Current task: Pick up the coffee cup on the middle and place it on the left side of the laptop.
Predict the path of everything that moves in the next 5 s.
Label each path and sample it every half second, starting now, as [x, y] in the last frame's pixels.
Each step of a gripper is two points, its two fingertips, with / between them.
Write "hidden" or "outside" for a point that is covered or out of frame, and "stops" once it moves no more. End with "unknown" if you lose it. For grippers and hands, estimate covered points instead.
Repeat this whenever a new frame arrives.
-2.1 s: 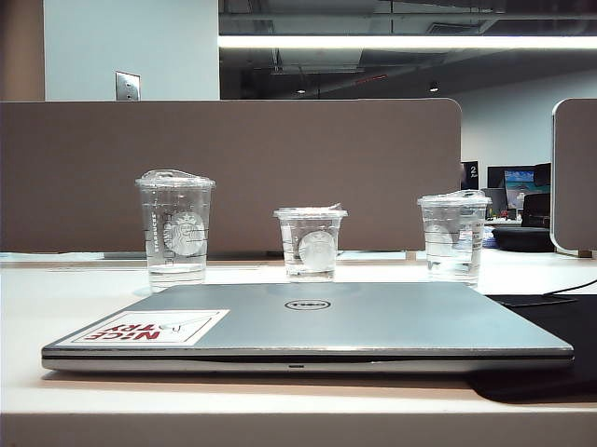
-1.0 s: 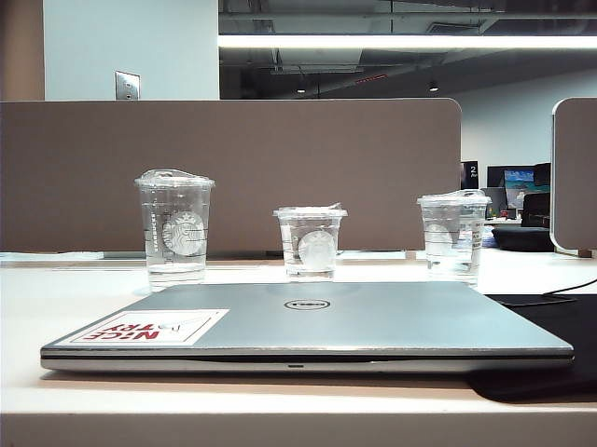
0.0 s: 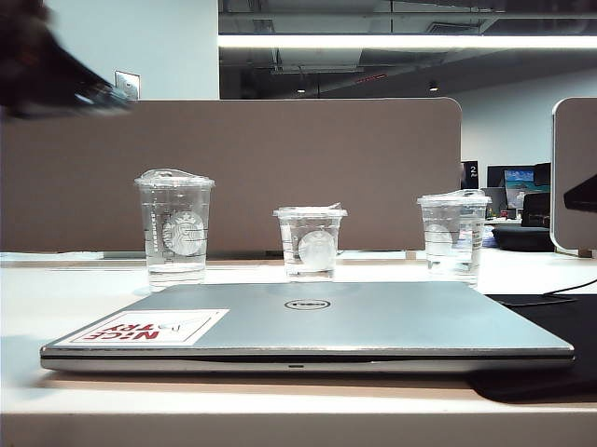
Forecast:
short clear lidded plastic cup: [310, 243] [310, 243] [310, 243] [310, 243] [310, 243] [314, 243] [320, 242] [321, 242] [323, 228] [318, 161] [241, 87]
robot's left gripper: [122, 97]/[124, 96] [230, 217]/[250, 216] [255, 237]/[295, 235] [269, 264]/[314, 261] [278, 272]/[322, 267] [292, 270]/[335, 266] [294, 264]/[340, 260] [312, 265]/[350, 260] [319, 263]/[347, 260] [320, 175]/[347, 167] [257, 103]/[287, 93]

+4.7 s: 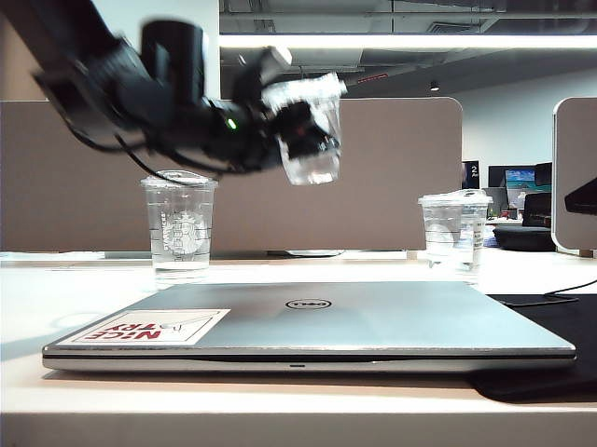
short clear lidded plastic cup: [307, 129] [202, 62] [103, 145] [64, 221] [80, 256] [88, 264] stops
robot's left gripper: [309, 153]/[336, 143] [206, 88]/[240, 78] [80, 184]/[128, 186] [57, 239]/[105, 234] [77, 284]/[123, 278] [72, 289]/[133, 282] [17, 277]/[93, 270] [33, 137]/[35, 136] outside/[1, 38] outside outside
robot's right gripper: [573, 203]/[573, 203] [573, 203]/[573, 203] [573, 203]/[573, 203] [573, 203]/[573, 203] [573, 203]/[573, 203] [573, 203]/[573, 203] [573, 203]/[573, 203] [586, 203]/[586, 203] outside outside outside

